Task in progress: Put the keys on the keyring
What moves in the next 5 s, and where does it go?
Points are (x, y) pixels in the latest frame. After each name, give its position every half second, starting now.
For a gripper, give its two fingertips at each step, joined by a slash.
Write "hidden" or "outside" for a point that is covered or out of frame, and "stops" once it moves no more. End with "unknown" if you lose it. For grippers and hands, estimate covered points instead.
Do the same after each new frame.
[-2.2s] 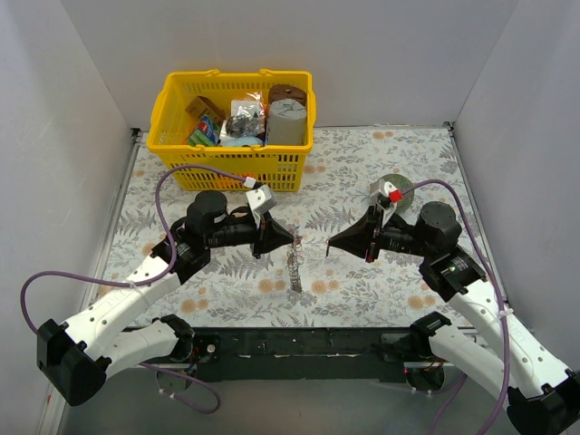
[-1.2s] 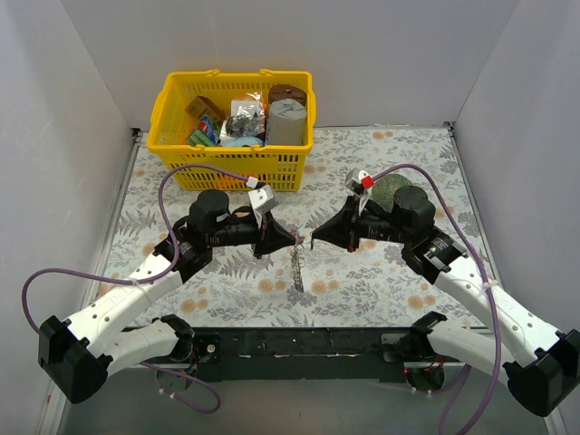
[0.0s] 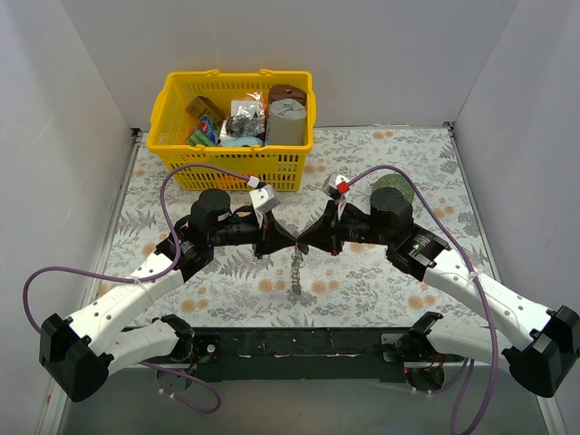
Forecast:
large metal keyring with loops: (296, 265) (298, 263) (298, 264) (297, 265) (297, 261) (299, 256) (299, 256) (302, 249) (305, 245) (303, 251) (298, 255)
small black-headed key: (303, 247) (304, 247) (304, 248) (303, 250) (306, 247) (307, 240) (307, 237) (306, 237) (311, 235) (322, 229) (321, 226)
robot's left gripper: (297, 240)/(297, 242) (297, 239)/(298, 241) (296, 239)/(297, 241) (296, 240)/(297, 242) (297, 238)/(298, 240) (299, 231)/(300, 233) (300, 225)/(301, 227) (301, 217)/(302, 219) (302, 217)/(302, 219) (299, 222)/(299, 225) (297, 228)/(297, 230)
robot's right gripper: (297, 238)/(297, 238) (300, 234)/(300, 234) (303, 236)/(303, 236) (303, 239)/(303, 239) (303, 238)/(303, 238) (303, 231)/(303, 231) (302, 228)/(302, 228) (301, 227)/(301, 227) (308, 226)/(308, 226) (318, 222)/(318, 222) (328, 213)/(328, 213)

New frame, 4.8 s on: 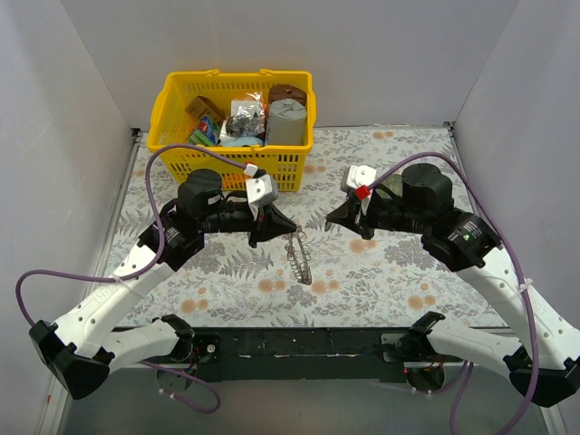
small black-headed key: (327, 225) (309, 228) (312, 235) (311, 235) (314, 236) (311, 236) stops
robot's right gripper: (326, 217)/(326, 217) (310, 219)/(310, 219) (307, 226)/(307, 226) stops

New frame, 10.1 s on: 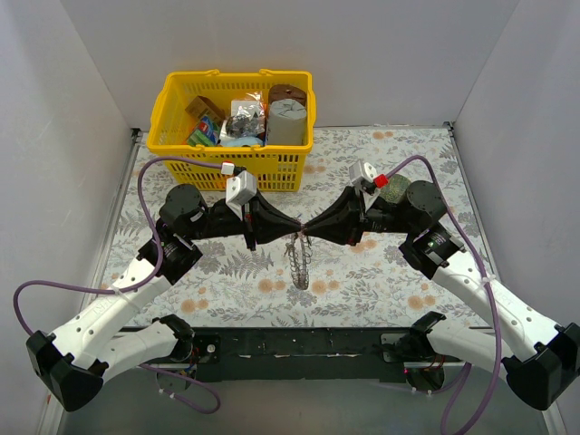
large metal keyring with loops: (300, 257) (301, 256) (305, 249) (306, 264) (306, 263) (307, 263) (310, 261) (308, 255) (313, 251) (313, 253) (308, 253)
small black-headed key: (307, 242) (306, 241) (310, 240) (311, 249) (312, 250) (313, 249) (314, 246) (315, 238) (318, 234) (327, 232) (318, 235)
robot's left gripper: (301, 225)/(302, 227) (301, 222)/(302, 230) (301, 201)/(306, 226) (309, 220)/(311, 232) (309, 228)/(310, 236) (310, 233)/(311, 237) (312, 232)/(312, 234) (309, 227)/(309, 229) (310, 220)/(310, 222) stops
robot's right gripper: (304, 229)/(303, 226) (304, 226)/(304, 226) (307, 226)/(307, 226) (307, 238)/(307, 238) (310, 237)/(310, 237) (308, 236)/(308, 236) (311, 234)/(311, 234) (321, 218)/(325, 198) (318, 225)/(318, 211) (316, 221)/(316, 219) (316, 224)/(316, 224)

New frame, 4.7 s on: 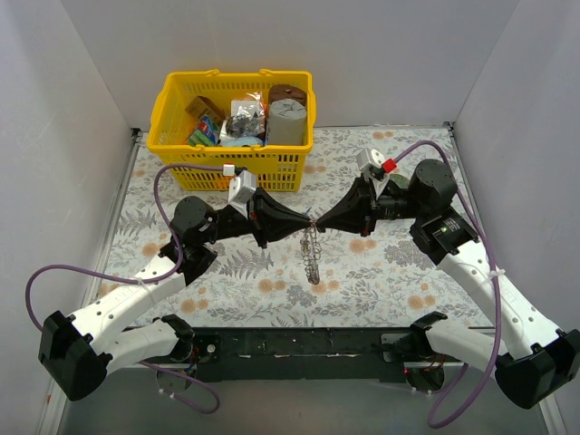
small black-headed key: (321, 228) (315, 241) (316, 240) (315, 238) (314, 238) (315, 239) (316, 238) (319, 236) (322, 241) stops
robot's left gripper: (311, 220)/(311, 222) (311, 222)/(311, 224) (311, 222)/(311, 224) (309, 224)/(309, 226) (309, 223)/(309, 226) (309, 223)/(309, 225) (308, 221)/(309, 223) (305, 203)/(309, 230) (311, 213)/(314, 229) (317, 227)/(318, 233) (320, 229)/(320, 231)
robot's right gripper: (316, 222)/(316, 222) (316, 227)/(316, 227) (317, 230)/(317, 222) (319, 230)/(323, 199) (319, 222)/(319, 206) (310, 227)/(310, 220) (308, 225)/(308, 225) (312, 216)/(312, 216) (318, 231)/(318, 231) stops

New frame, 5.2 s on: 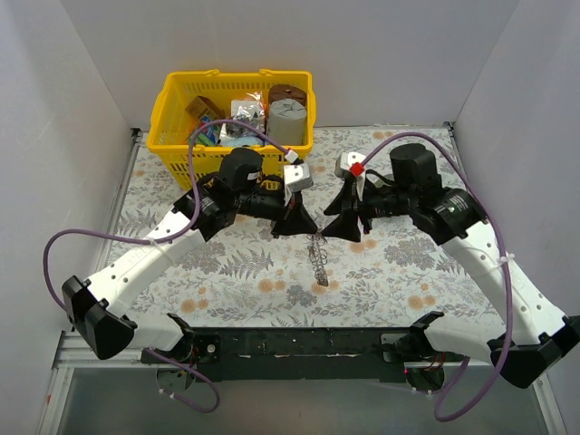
large metal keyring with loops: (318, 257) (315, 254) (311, 250) (312, 247) (307, 254) (312, 254) (314, 252) (314, 254) (315, 250) (317, 242) (321, 246)
small black-headed key: (322, 242) (321, 237) (320, 233) (320, 232) (317, 233) (319, 234) (319, 233) (319, 234) (320, 232) (322, 225) (325, 233)
robot's left gripper: (317, 229)/(318, 231) (311, 220)/(311, 223) (312, 221)/(313, 223) (312, 219)/(313, 222) (313, 220)/(313, 222) (313, 219)/(313, 221) (313, 220)/(313, 223) (312, 220)/(312, 223) (312, 220)/(312, 223) (310, 212)/(312, 221) (316, 203)/(319, 225)
robot's right gripper: (320, 232)/(323, 213) (321, 224)/(326, 199) (319, 223)/(318, 207) (319, 219)/(319, 219) (319, 224)/(319, 224) (323, 224)/(324, 218) (325, 228)/(330, 196) (318, 227)/(317, 210) (315, 223)/(315, 222) (314, 216)/(314, 216) (320, 222)/(320, 222)

